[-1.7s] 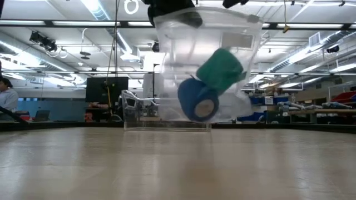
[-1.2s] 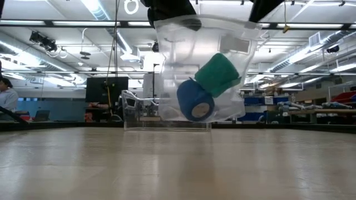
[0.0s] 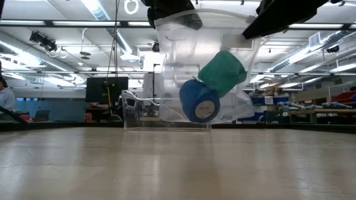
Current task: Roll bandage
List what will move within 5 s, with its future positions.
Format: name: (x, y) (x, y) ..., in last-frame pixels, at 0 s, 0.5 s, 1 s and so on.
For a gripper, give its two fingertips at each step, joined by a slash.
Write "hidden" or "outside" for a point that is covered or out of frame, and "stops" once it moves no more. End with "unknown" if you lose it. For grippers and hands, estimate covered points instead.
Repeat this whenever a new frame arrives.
clear zip bag: (206, 66) (213, 68) (211, 67) (204, 63) (196, 60) (194, 71) (178, 82) (179, 67) (207, 48) (239, 31) (261, 17)
green bandage roll: (222, 73) (230, 69) (229, 65) (221, 61) (213, 57) (208, 67) (192, 82) (190, 60) (213, 33) (242, 7) hidden
blue bandage roll: (200, 101) (217, 101) (219, 98) (211, 93) (203, 88) (200, 99) (180, 113) (166, 100) (194, 76) (233, 51) (269, 22)
robot's left gripper: (200, 27)/(200, 27) (198, 12)/(200, 3) (216, 5)/outside (220, 4)/outside (221, 10)/(224, 5) (214, 18)/(215, 17) (199, 37)/(199, 36) outside outside outside outside
robot's right gripper: (246, 36)/(242, 39) (246, 28)/(246, 28) (220, 16)/(220, 16) (215, 15)/(215, 15) (215, 15)/(215, 15) (215, 16)/(215, 16) (217, 13)/(216, 15) (230, 6)/(223, 14) (228, 12)/(218, 18) outside outside/(206, 1)

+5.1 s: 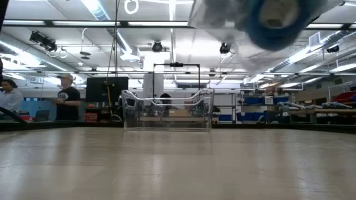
clear zip bag: (266, 14) (264, 20) (262, 27) (259, 36) (250, 56) (241, 75) (235, 84) (232, 85) (228, 86) (226, 87) (221, 84)
green bandage roll: hidden hidden hidden (256, 19) (249, 51) (241, 83) (235, 96) (229, 96) (223, 97) (219, 97) (211, 94)
blue bandage roll: (276, 17) (268, 29) (260, 40) (253, 54) (249, 76) (245, 97) (243, 107) (241, 109) (239, 111) (239, 111) (229, 110)
robot's left gripper: outside outside outside outside outside (216, 9)/outside (199, 28)/(208, 21) (188, 25)/(198, 16) (192, 42)/(200, 31) (184, 63)/(193, 56) (190, 64)/(198, 57)
robot's right gripper: outside outside (231, 3)/(230, 3) (222, 23)/(222, 23) (215, 45)/(215, 45) (237, 65)/(237, 65) (245, 51)/(245, 51) (258, 47)/(258, 47) (246, 59)/(246, 59) (242, 57)/(242, 57) (235, 53)/(235, 53)

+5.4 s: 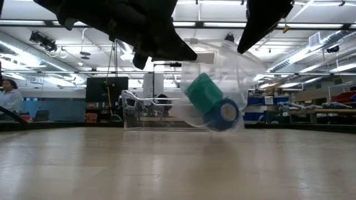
clear zip bag: (218, 84) (223, 82) (226, 81) (226, 83) (225, 86) (221, 90) (222, 93) (222, 94) (222, 92) (223, 73) (206, 47)
green bandage roll: (204, 93) (207, 90) (208, 88) (208, 89) (207, 92) (204, 97) (207, 103) (207, 104) (207, 103) (199, 77) (191, 51)
blue bandage roll: (221, 114) (225, 114) (228, 114) (228, 115) (228, 117) (225, 121) (231, 121) (232, 121) (231, 121) (216, 101) (202, 71)
robot's left gripper: (196, 57)/(196, 57) (200, 52)/(200, 52) (201, 49)/(201, 49) (201, 49)/(201, 49) (200, 52)/(200, 52) (196, 59)/(196, 59) (190, 70)/(190, 70) (190, 71)/(190, 71) (192, 67)/(192, 67) (200, 48)/(200, 48) (195, 9)/(195, 9)
robot's right gripper: (240, 51)/(240, 52) (204, 17)/(203, 21) (196, 23)/(195, 28) (196, 35)/(195, 39) (200, 43)/(200, 43) (218, 54)/(218, 54) (256, 72)/(256, 72) (273, 76)/(273, 76) (273, 75)/(269, 75) (271, 30)/(264, 36) (271, 8)/(265, 17)

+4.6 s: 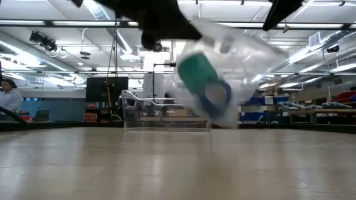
clear zip bag: (224, 71) (204, 43) (190, 72) (179, 89) (172, 100) (170, 107) (169, 110) (169, 111) (169, 112) (165, 109) (164, 108)
green bandage roll: (197, 73) (190, 47) (178, 75) (171, 92) (164, 101) (161, 106) (159, 107) (158, 107) (156, 107) (153, 110) (151, 112)
blue bandage roll: (214, 98) (200, 67) (187, 91) (180, 106) (173, 115) (172, 118) (172, 118) (171, 118) (169, 117) (167, 118) (165, 119)
robot's left gripper: (201, 39)/(201, 39) (193, 15)/(193, 15) (181, 53)/(181, 53) (169, 70)/(169, 70) (162, 80)/(162, 79) (162, 99)/(162, 99) (159, 100)/(160, 100) (156, 99)/(160, 100) (161, 96)/(161, 99) (168, 87)/(167, 91) (166, 79)/(163, 82)
robot's right gripper: (272, 23)/(265, 30) (271, 10)/(266, 19) (272, 18)/(266, 25) (269, 17)/(264, 23) (259, 20)/(256, 26) (242, 39)/(242, 42) (211, 48)/(213, 52) (206, 47)/(207, 50) (206, 51)/(207, 53) (204, 51)/(206, 53) (208, 61)/(210, 63)

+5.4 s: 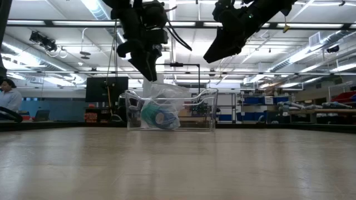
clear zip bag: (164, 107) (161, 113) (165, 115) (164, 114) (164, 111) stops
blue bandage roll: (165, 119) (164, 119) (172, 120) (169, 120) stops
robot's left gripper: (156, 81)/(151, 81) (161, 101)/(158, 103) (172, 107)/(170, 109) (168, 109)/(165, 111) (179, 85)/(177, 86) (206, 19)/(205, 17) (177, 15)/(176, 11) (149, 48)/(148, 46) (130, 70)/(130, 69) (116, 88)/(115, 87) (105, 91)/(97, 89)
robot's right gripper: (205, 58)/(207, 61) (203, 56)/(205, 59) (203, 56)/(205, 59) (202, 55)/(205, 58) (204, 55)/(206, 58) (220, 21)/(221, 27) (256, 16)/(253, 24) (270, 30)/(265, 37) (273, 50)/(267, 55) (277, 58)/(270, 63) (277, 57)/(270, 64)

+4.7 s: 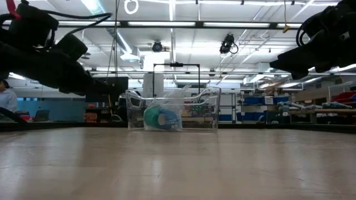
robot's left gripper: (112, 92)/(110, 91) (106, 92)/(99, 89) (106, 91)/(99, 88) (90, 113)/(82, 112) (86, 92)/(78, 89) (87, 67)/(79, 62) (86, 49)/(78, 43) (86, 49)/(79, 43) (87, 26)/(79, 18) stops
robot's right gripper: (277, 58)/(270, 63) (277, 57)/(270, 64) (283, 53)/(275, 60) (289, 40)/(281, 49) (289, 40)/(281, 49) (279, 48)/(274, 55) (274, 52)/(272, 58) stops

